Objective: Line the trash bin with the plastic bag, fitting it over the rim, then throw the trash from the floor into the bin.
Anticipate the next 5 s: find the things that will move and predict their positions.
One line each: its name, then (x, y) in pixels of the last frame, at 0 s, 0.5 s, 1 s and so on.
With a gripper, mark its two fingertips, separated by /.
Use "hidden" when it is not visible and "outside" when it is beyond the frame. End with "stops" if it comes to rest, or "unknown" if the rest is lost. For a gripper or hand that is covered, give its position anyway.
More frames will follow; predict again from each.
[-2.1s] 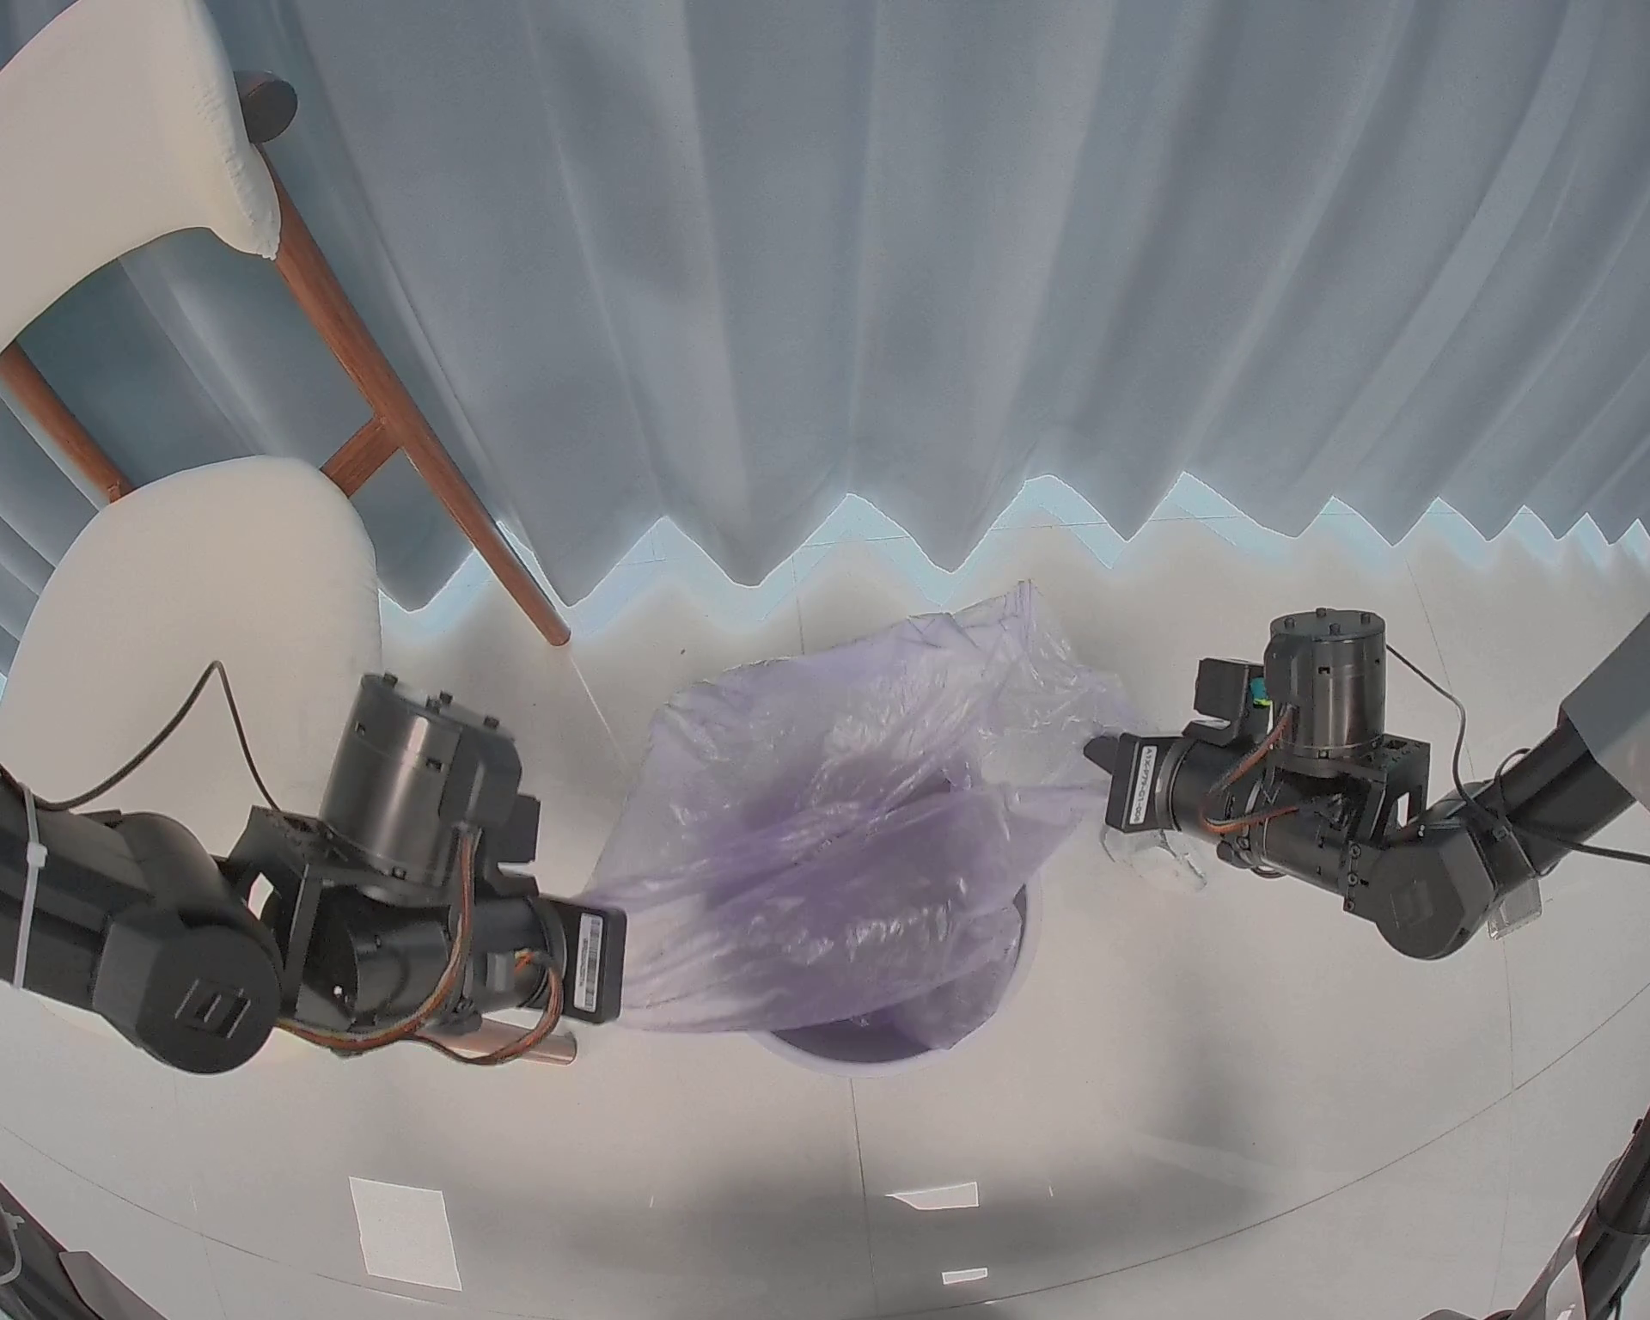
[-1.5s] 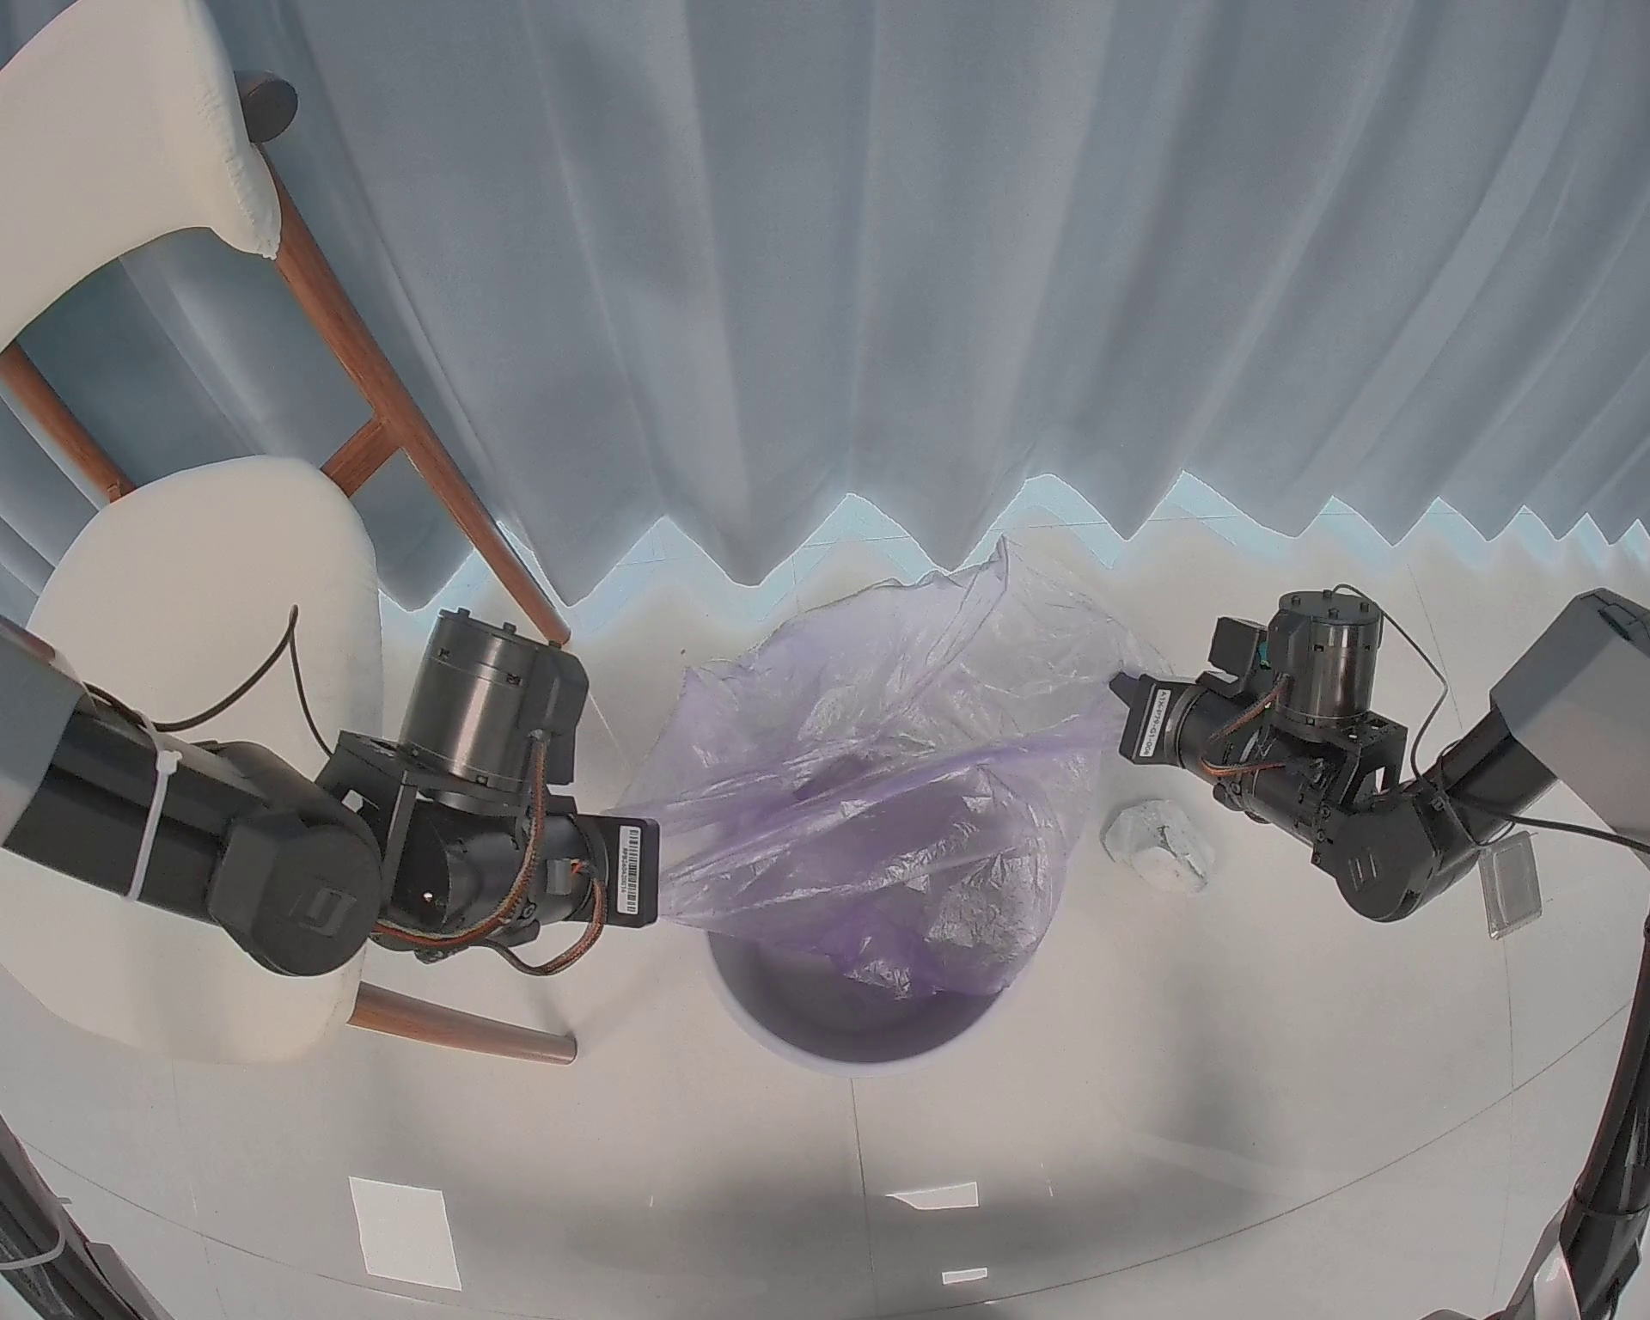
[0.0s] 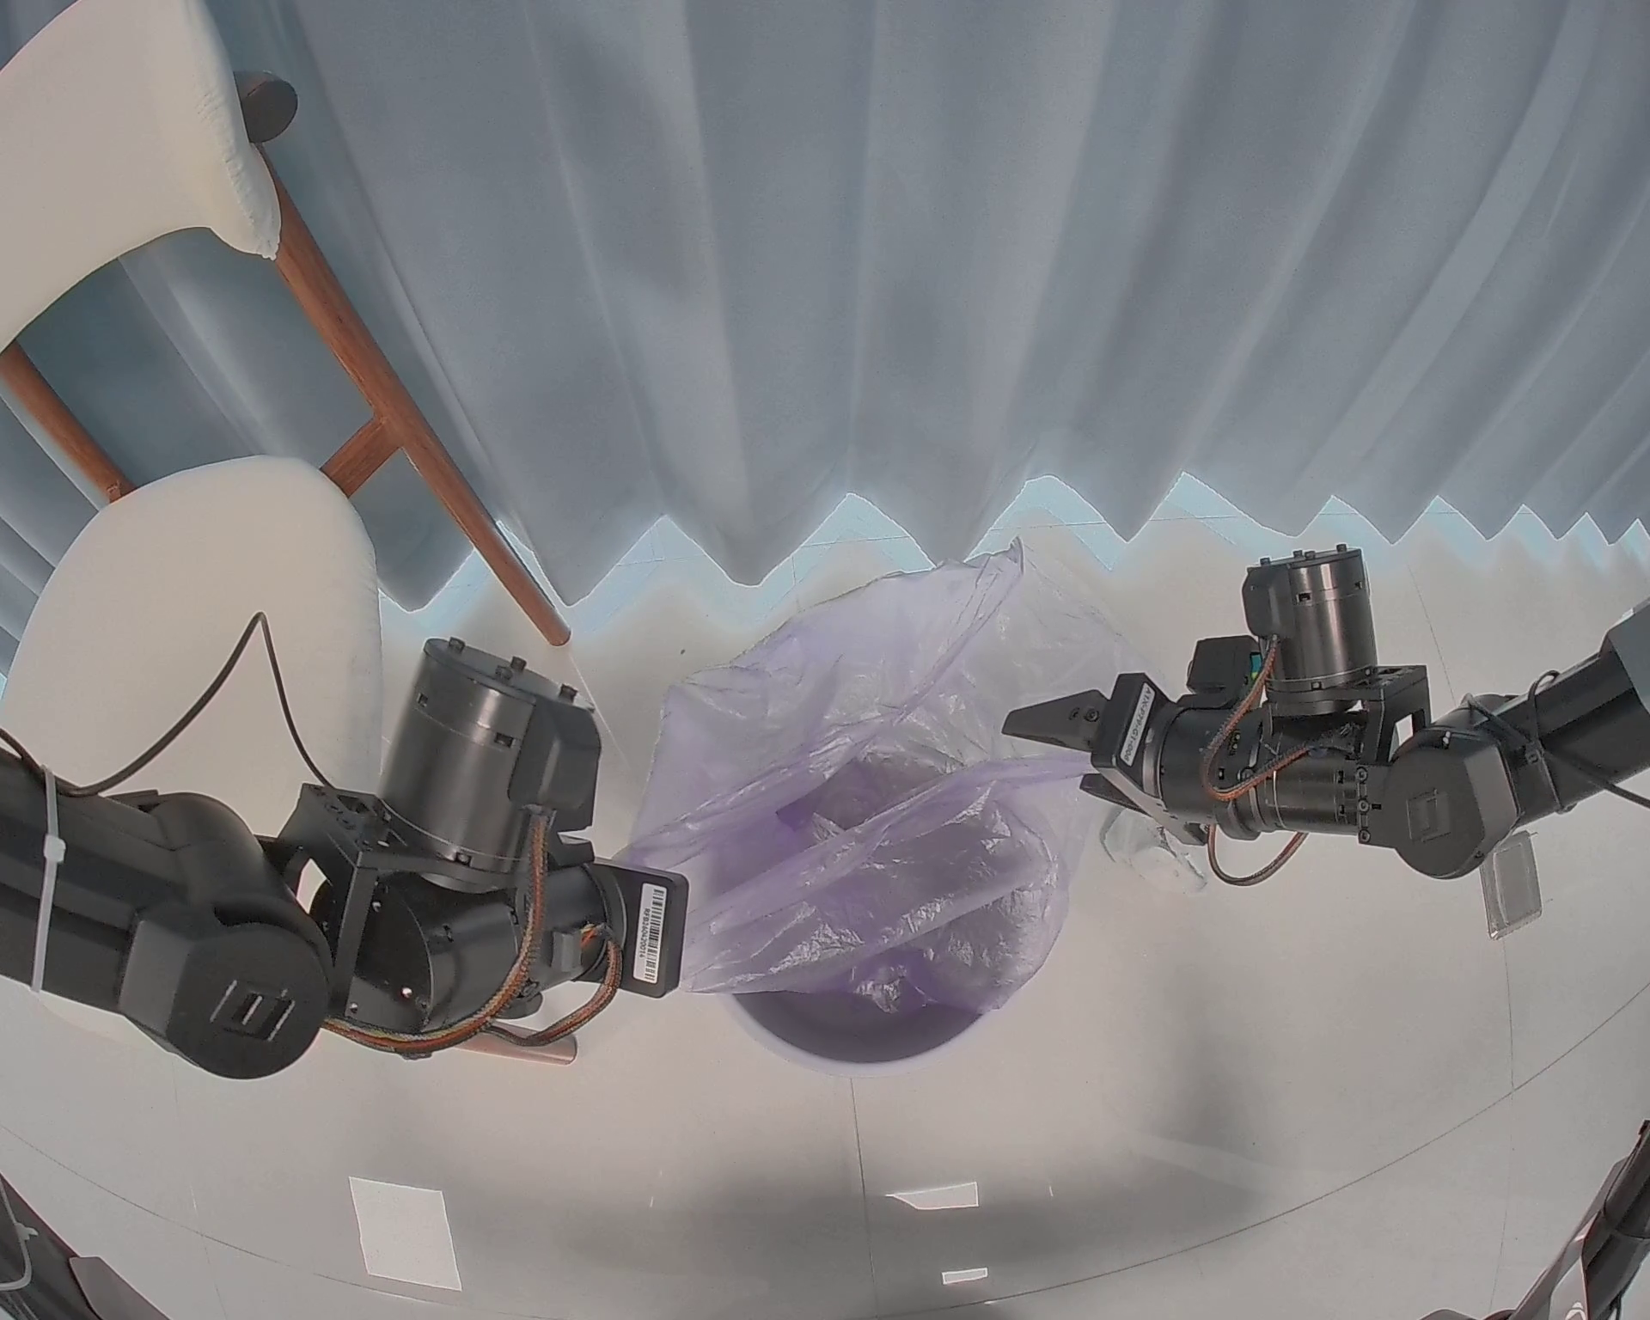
purple plastic bag: (864, 799) (872, 853) (881, 907) (882, 966) (872, 975) (875, 975) (883, 975) (884, 975) (884, 975) (880, 966) (869, 954)
robot's left gripper: (640, 881)/(648, 883) (628, 884)/(637, 886) (590, 1015)/(598, 1018) (620, 1062)/(628, 1065) (628, 1049)/(635, 1051) (562, 1036)/(704, 1091) (643, 1050)/(800, 1135) (739, 1042)/(887, 1129) (764, 991)/(910, 1067) (750, 925)/(893, 987) (784, 943)/(799, 949)
robot's right gripper: (1009, 738)/(1083, 795) (1061, 840)/(1066, 844) (1056, 1018)/(1061, 1019) (1036, 1121)/(1042, 1121) (1038, 1110)/(1044, 1110) (1000, 1113)/(1100, 1121) (1020, 1104)/(1116, 1107) (1024, 1096)/(1120, 1101) (1035, 1084)/(1130, 1090) (1043, 1069)/(1137, 1076) (1047, 1063)/(1141, 1070)

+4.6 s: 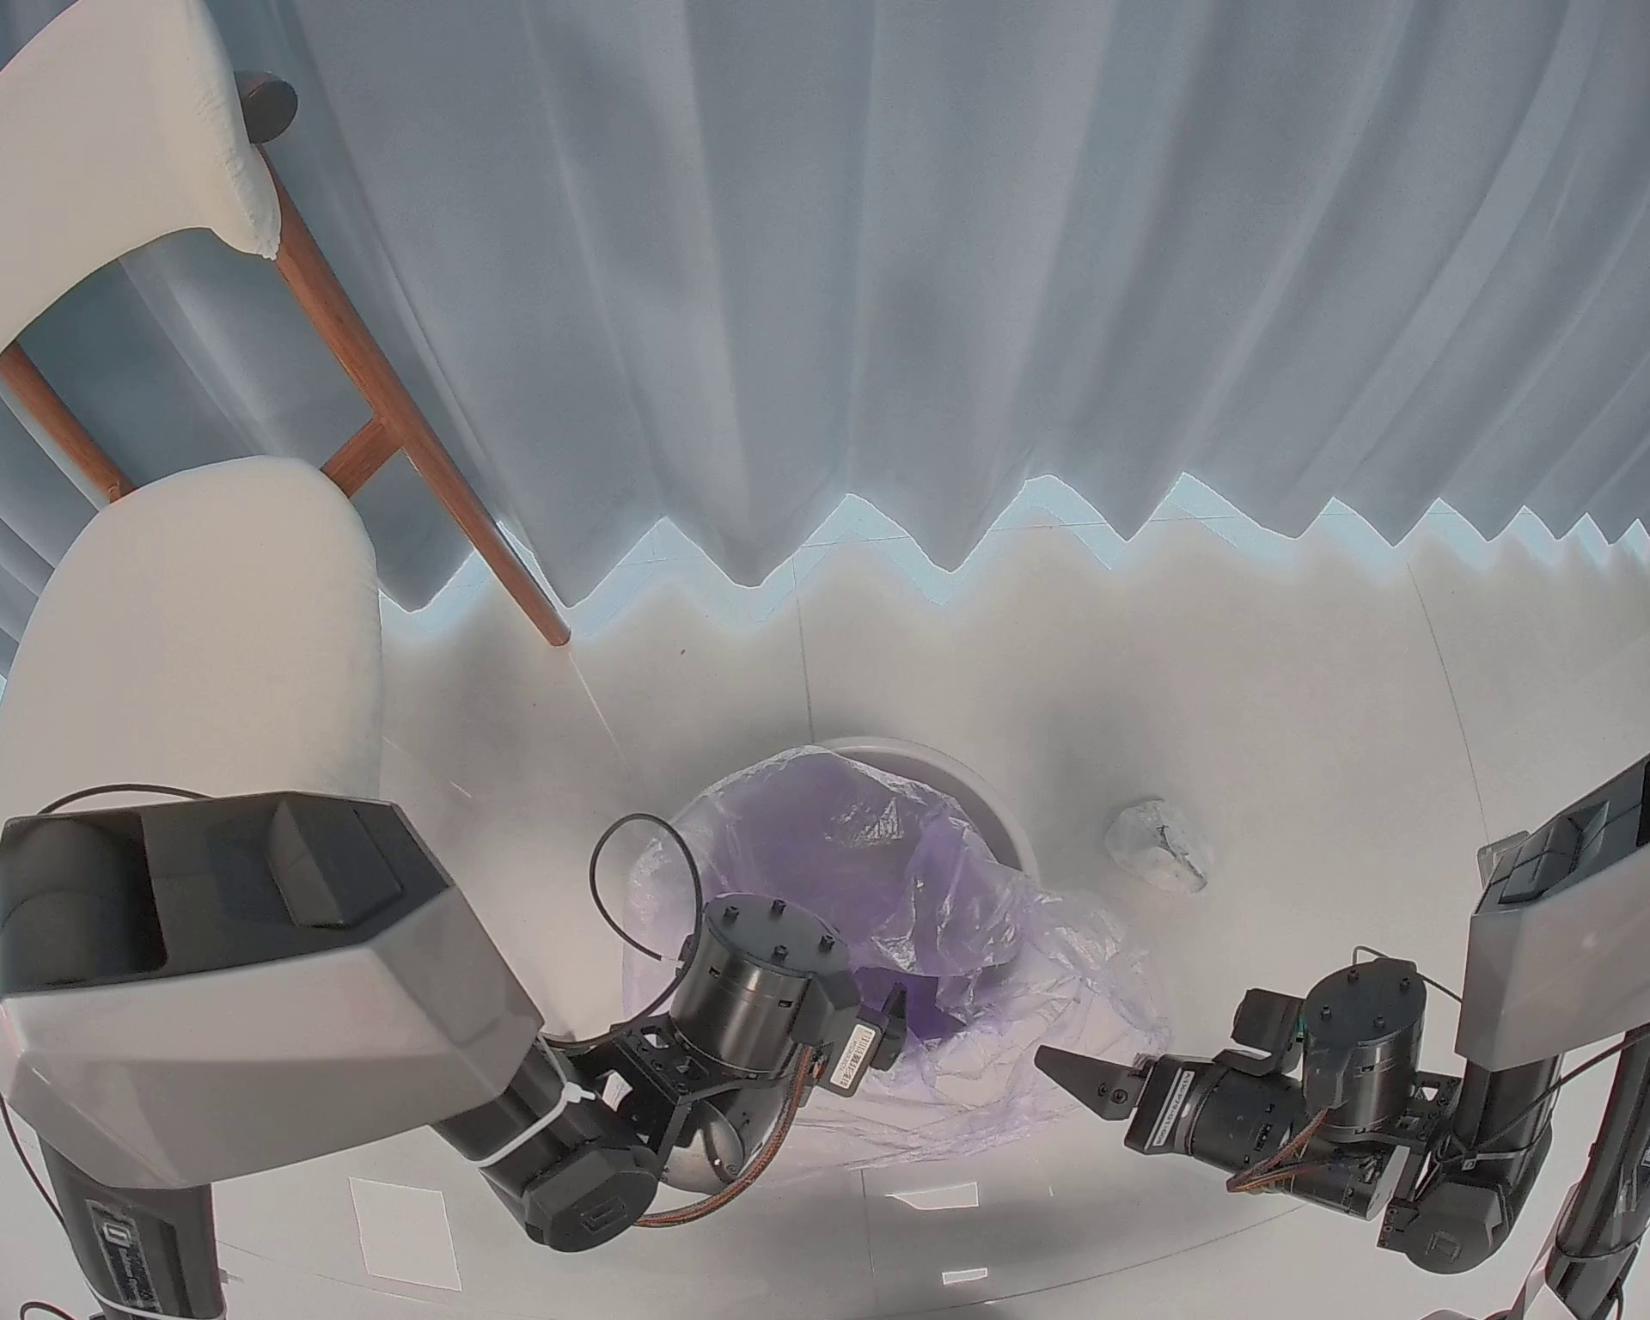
purple plastic bag: (879, 964) (866, 951) (853, 938) (842, 925) (838, 913) (840, 918) (838, 926) (838, 913) (858, 884) (867, 850) (865, 840)
robot's left gripper: (750, 923)/(893, 983) (783, 935)/(791, 938) (778, 806)/(787, 808) (684, 745)/(693, 745) (689, 753)/(696, 753) (692, 743)/(700, 742) (713, 734)/(721, 734) (711, 712)/(719, 712) (736, 711)/(744, 710) (727, 707)/(733, 702) (714, 737)/(719, 732)
robot's right gripper: (1043, 1069)/(1137, 1076) (1049, 1065)/(1143, 1072) (1056, 1064)/(1149, 1071) (1100, 960)/(1182, 978) (1159, 913)/(1229, 929) (1165, 925)/(1227, 888) (1039, 958)/(1114, 882) (1068, 913)/(1073, 910) (1108, 788)/(1112, 787) (1152, 730)/(1156, 731) (1122, 763)/(1127, 764)

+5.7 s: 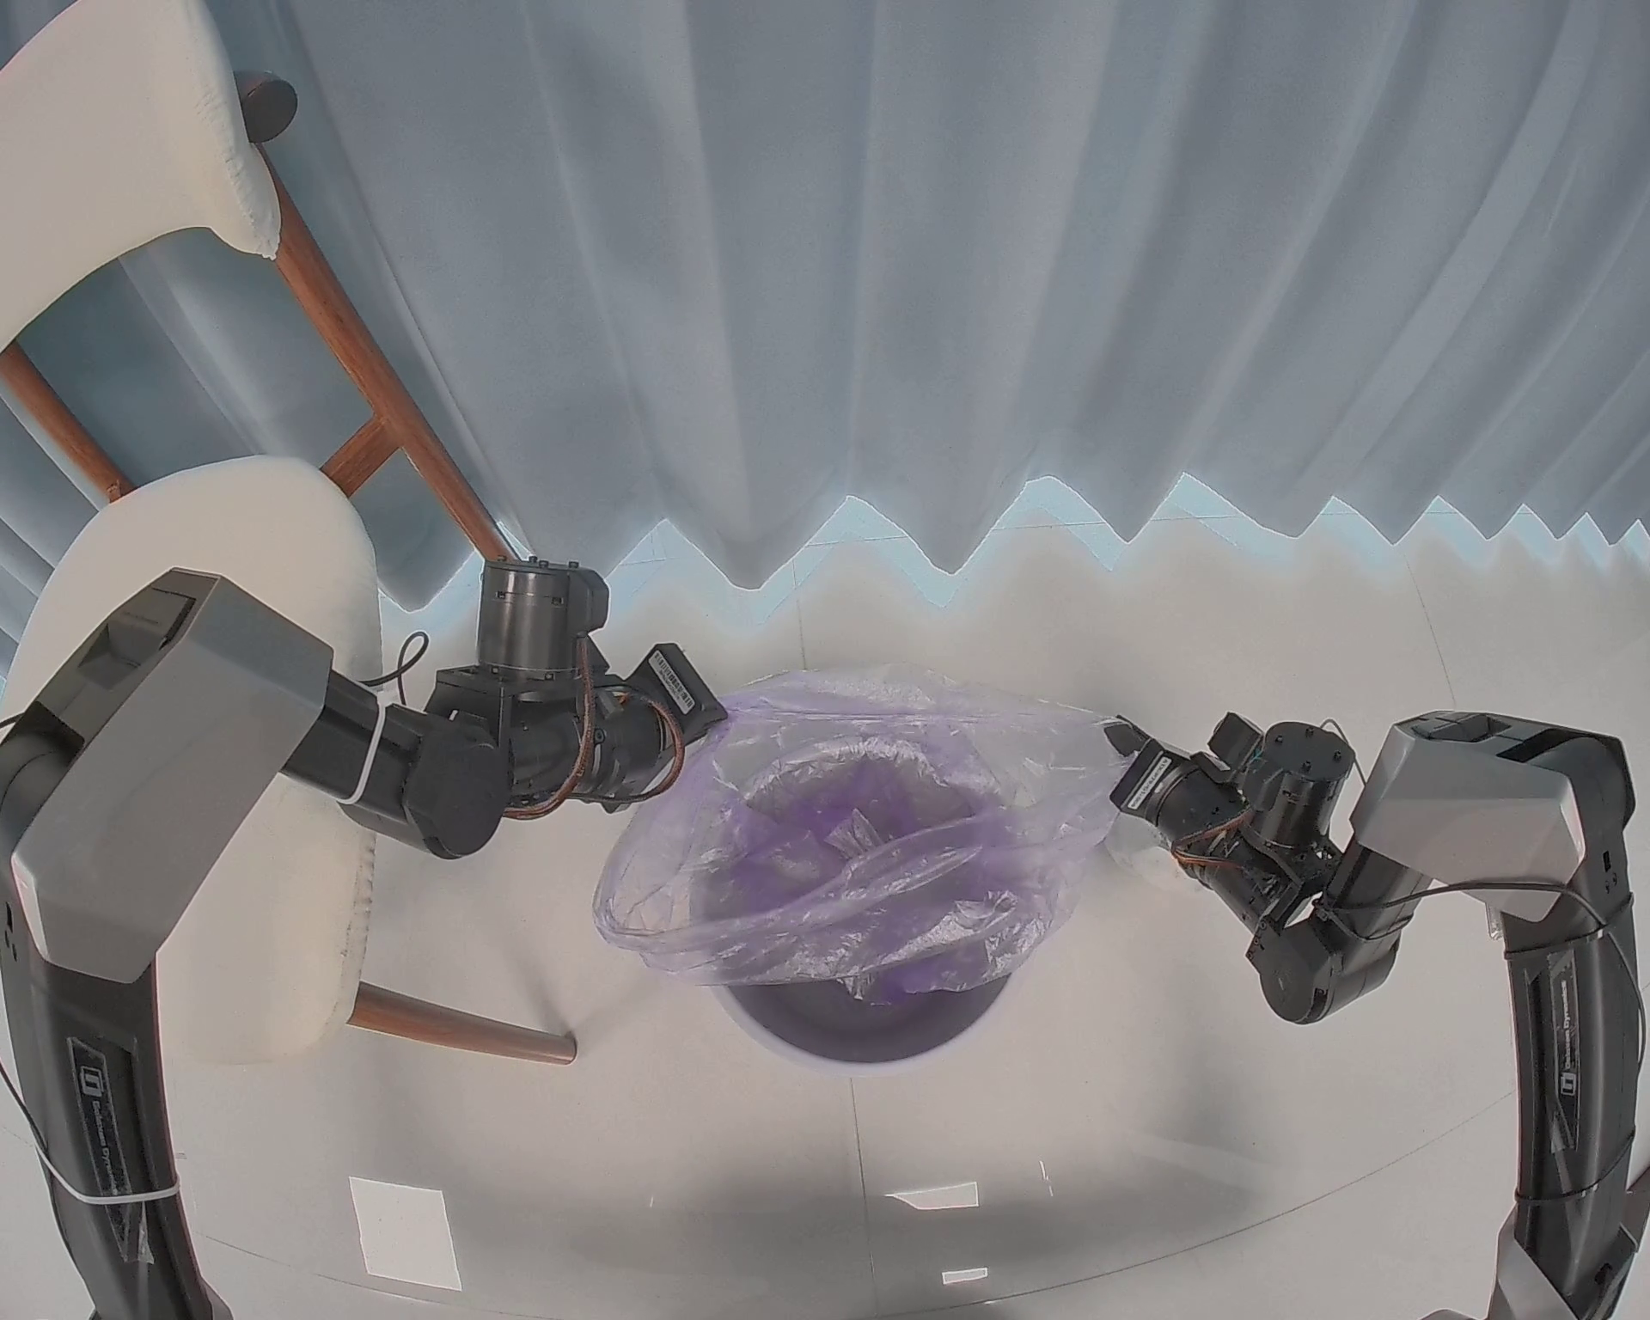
purple plastic bag: (858, 835) (857, 848) (859, 860) (861, 871) (861, 871) (861, 871) (861, 871) (861, 871) (862, 876) (868, 901) (874, 926)
robot's left gripper: (715, 712)/(720, 707) (703, 776)/(707, 771) (663, 809)/(667, 804) (641, 856)/(720, 780) (636, 820)/(731, 733) (588, 883)/(699, 807) (633, 1016)/(749, 930) (686, 992)/(776, 873) (725, 958)/(756, 914) (743, 1047)/(748, 1042) (712, 1134)/(718, 1130)
robot's right gripper: (1108, 732)/(1112, 734) (1106, 791)/(1111, 792) (1110, 833)/(1115, 835) (1093, 838)/(1144, 854) (1109, 790)/(1176, 828) (1137, 748)/(1200, 794) (1125, 804)/(1195, 852) (1030, 855)/(1108, 897) (1009, 869)/(1071, 902) (1082, 965)/(1087, 967) (1048, 1070)/(1053, 1071)

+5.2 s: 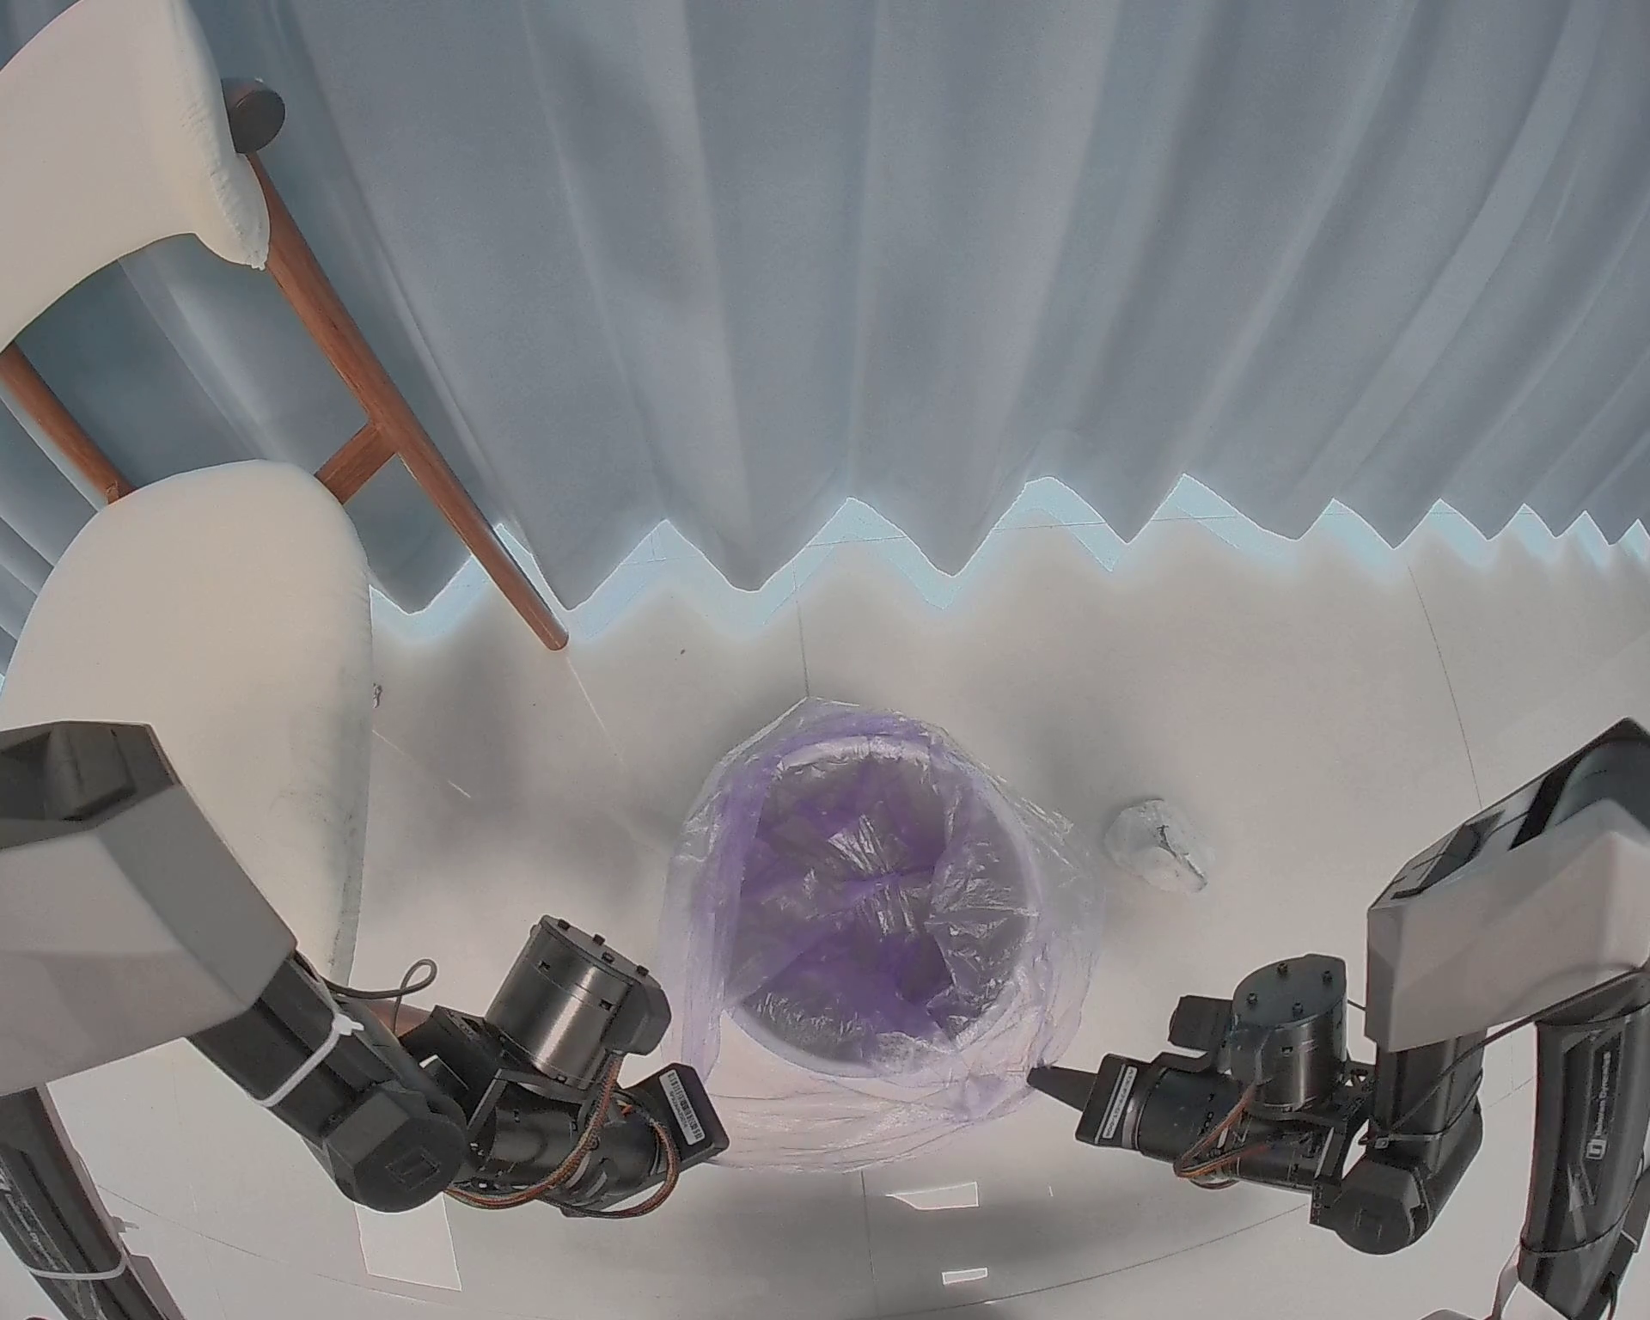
purple plastic bag: (876, 936) (880, 921) (885, 900) (886, 886) (884, 891) (882, 896) (882, 897) (882, 897) (868, 892) (842, 891) (826, 908)
round trash bin: (876, 905) (882, 905) (885, 904) (882, 902) (882, 902) (882, 902) (882, 902) (882, 902) (878, 904) (860, 913) (833, 928)
robot's left gripper: (708, 1148)/(714, 1145) (691, 1142)/(697, 1140) (680, 1063)/(687, 1061) (654, 1057)/(687, 1045) (601, 1041)/(741, 1018) (680, 868)/(738, 872) (706, 852)/(746, 857) (667, 811)/(812, 837) (714, 812)/(722, 813) (622, 760)/(629, 760) (639, 798)/(645, 798)
robot's right gripper: (1035, 1087)/(1040, 1088) (1051, 1105)/(1057, 1105) (1051, 1042)/(1057, 1042) (1020, 1035)/(1110, 1037) (1031, 1042)/(1129, 1041) (1024, 1018)/(1123, 1015) stops

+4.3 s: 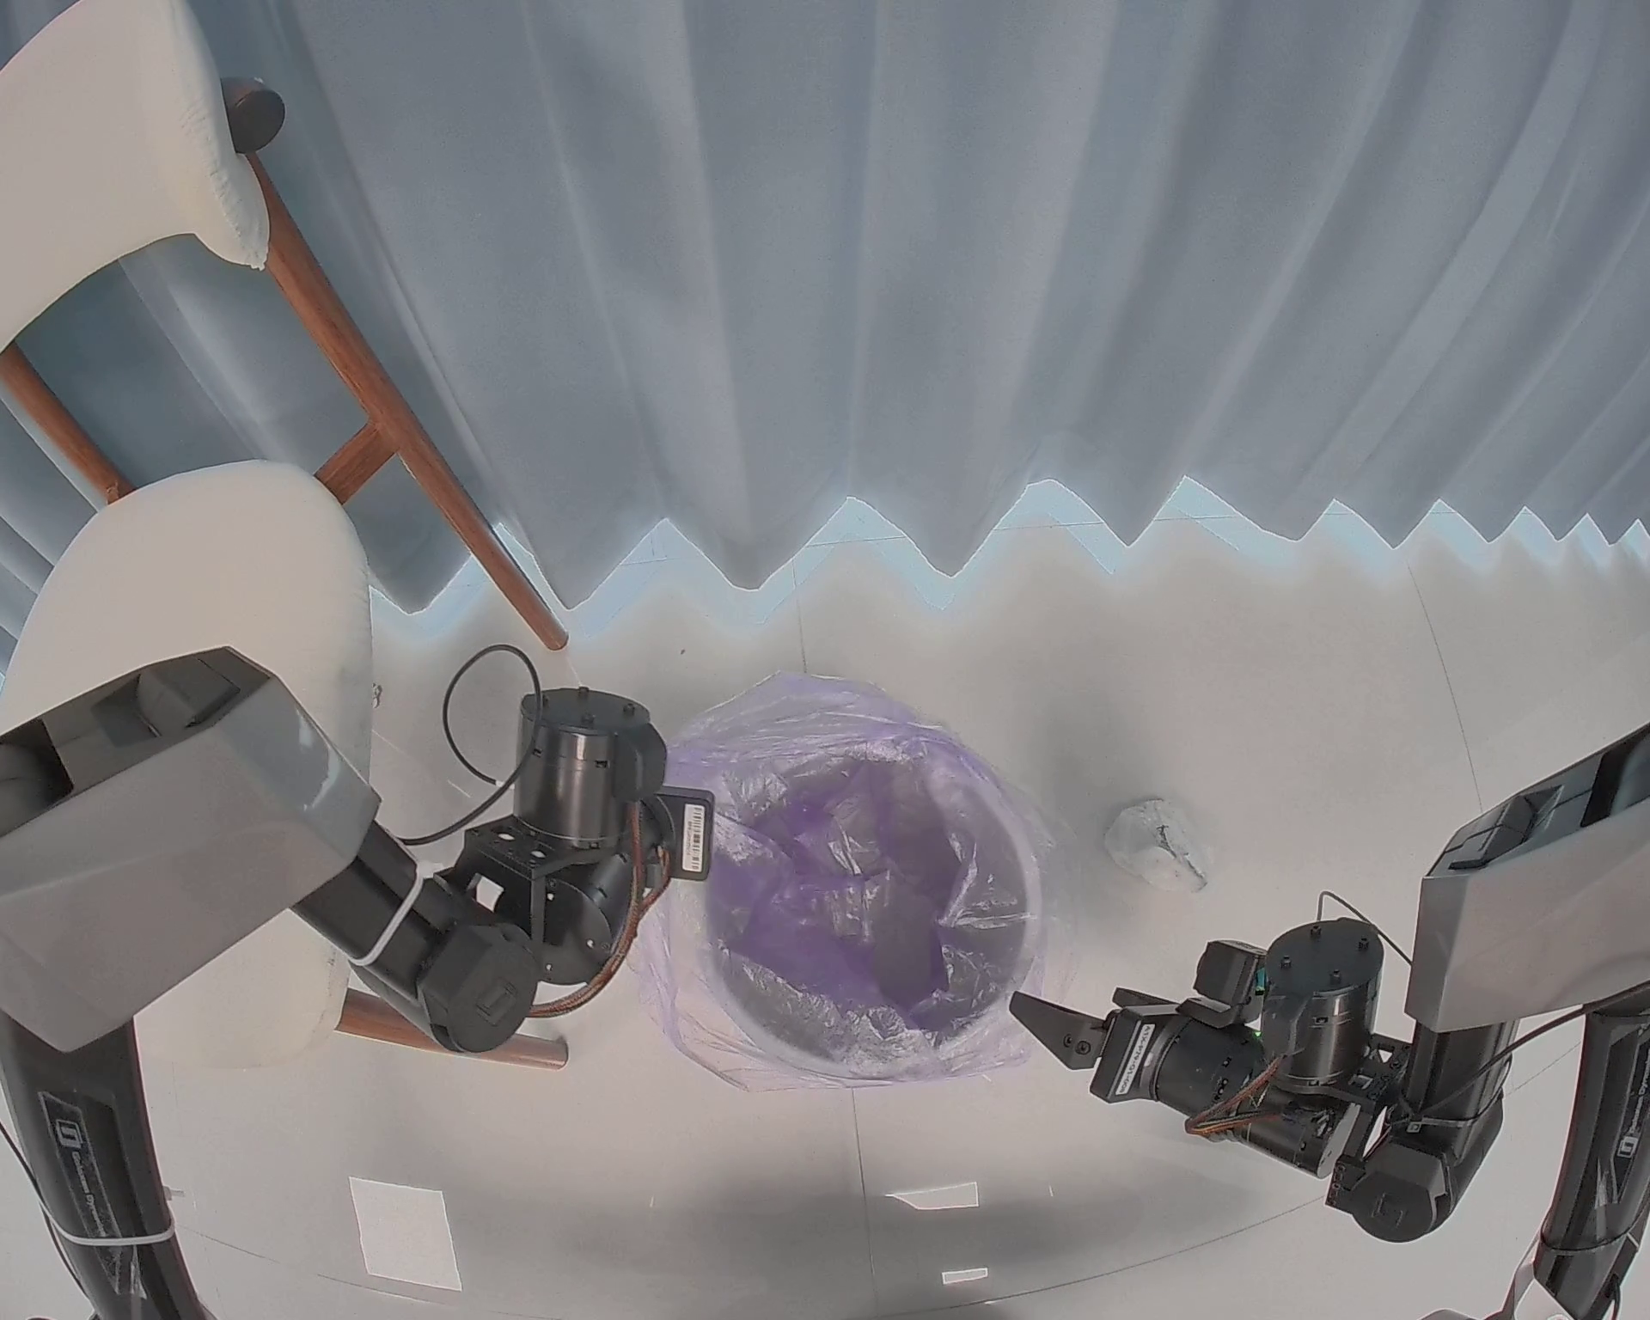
purple plastic bag: (848, 884) (832, 902) (824, 917) (845, 923) (852, 901) (849, 861) (846, 820) (846, 790) (847, 762) (849, 740) (853, 741)
round trash bin: (871, 907) (844, 922) (827, 935) (851, 943) (861, 922) (860, 881) (859, 841) (860, 806) (862, 772) (864, 745) (864, 745)
white chair with wooden legs: (219, 572) (219, 572) (219, 572) (219, 572) (222, 552) (226, 519) (231, 486) (238, 461) (245, 439) (250, 420) (250, 420)
robot's left gripper: (643, 771)/(650, 772) (636, 785)/(643, 785) (647, 798)/(654, 798) (615, 759)/(742, 746) (585, 654)/(742, 624) (272, 426)/(391, 301) (135, 433)/(182, 279) (208, 401)/(124, 152) (205, 496)/(99, 267) (228, 551)/(115, 351) (232, 557)/(114, 356)
robot's right gripper: (1018, 1013)/(1116, 1010) (1017, 1014)/(1116, 1011) (1017, 1015)/(1116, 1012) (1019, 1015)/(1117, 1012) (1031, 990)/(1128, 990) (1054, 934)/(1155, 944) (1049, 830)/(1165, 855) (987, 829)/(1107, 842) (982, 704)/(1093, 721) (973, 686)/(1081, 697) (1039, 679)/(1045, 680)

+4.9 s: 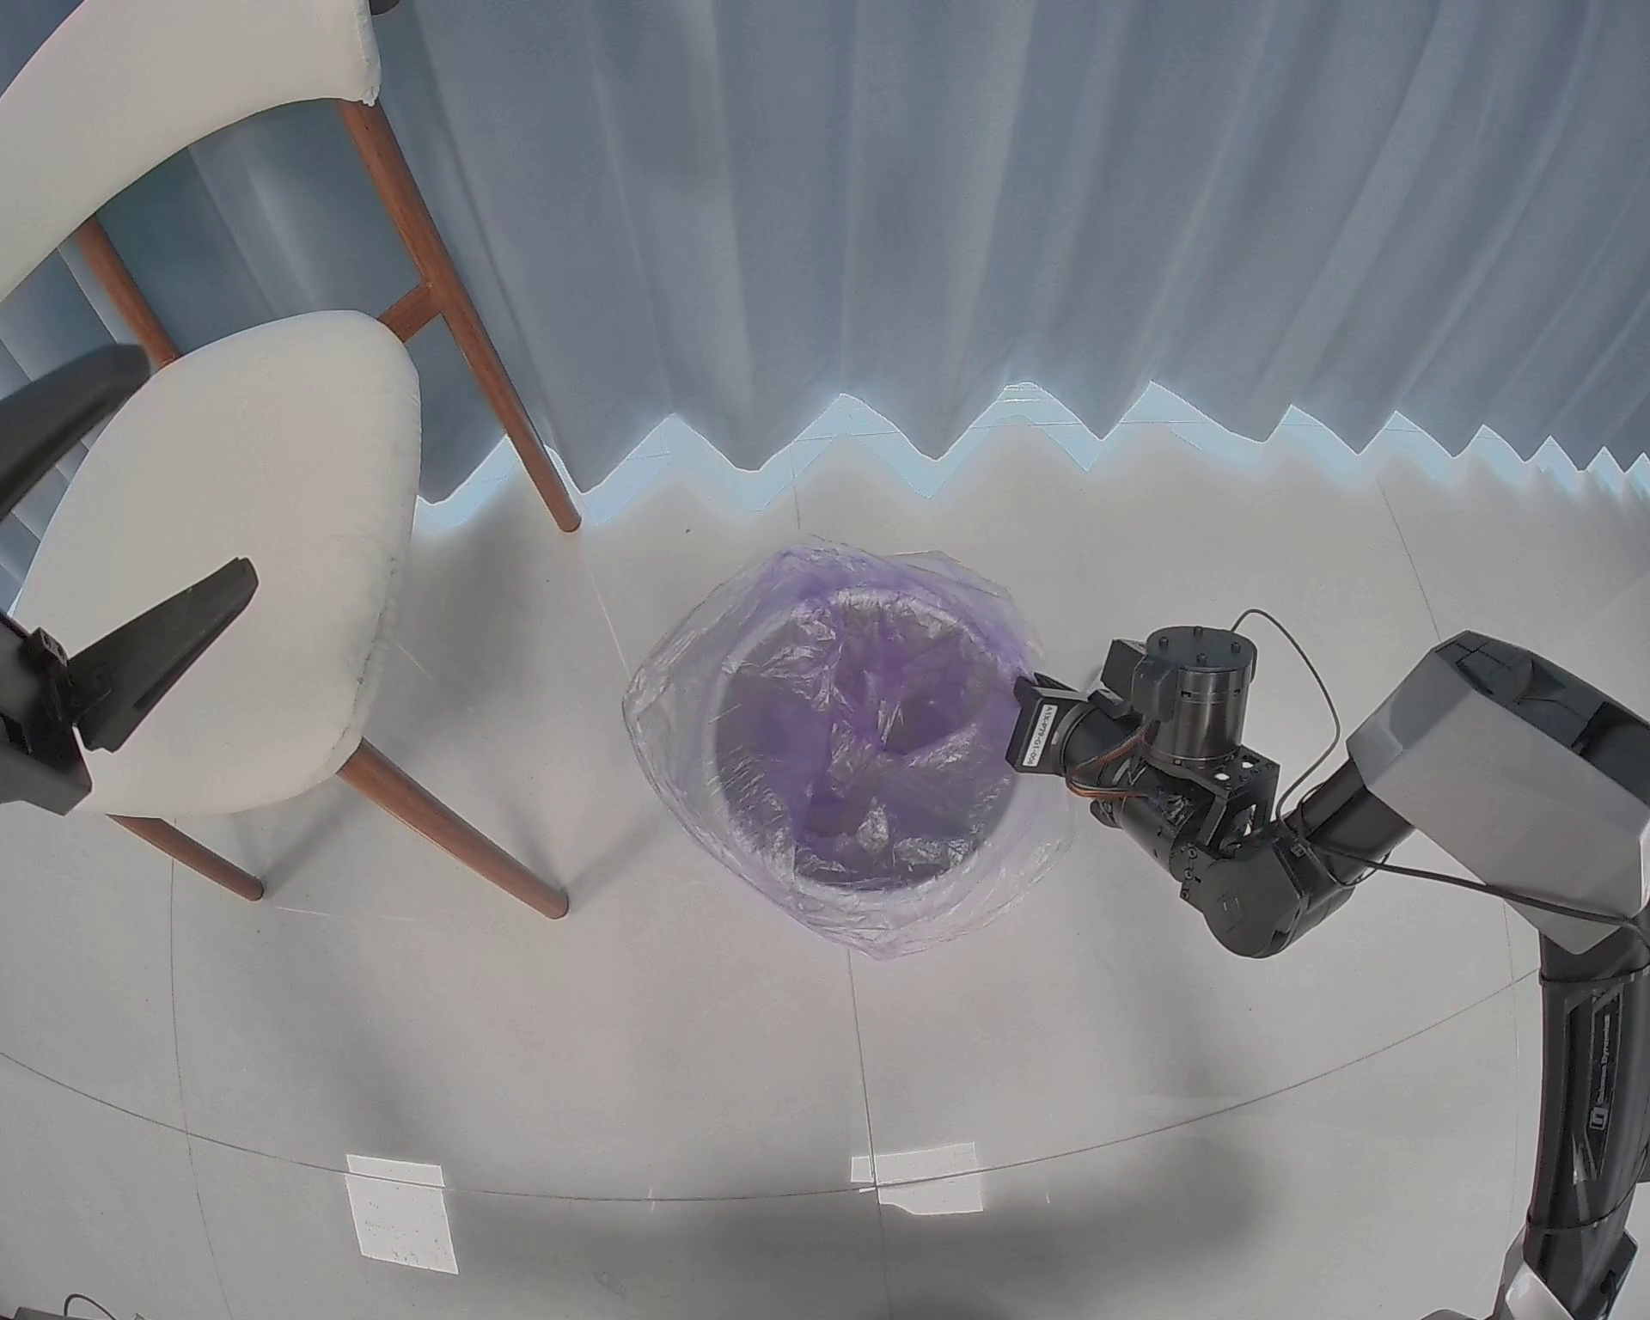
robot's left gripper: (231, 556)/(115, 355) (233, 561)/(111, 359) (242, 576)/(105, 375) (241, 586)/(92, 386) (305, 612)/(211, 418) (514, 719)/(550, 593) (629, 837)/(699, 755) (604, 847)/(668, 770) (618, 821)/(681, 745) (637, 768)/(640, 765) (641, 798)/(645, 793)
robot's right gripper: (1023, 690)/(1035, 691) (1079, 655)/(1084, 656) (1055, 696)/(1061, 698) (1041, 726)/(1062, 736) (1055, 719)/(1137, 770) (1105, 691)/(1178, 753) (1128, 641)/(1192, 710) (1146, 607)/(1207, 679) (1155, 593)/(1214, 667) (1168, 580)/(1225, 657) (1170, 582)/(1226, 658)

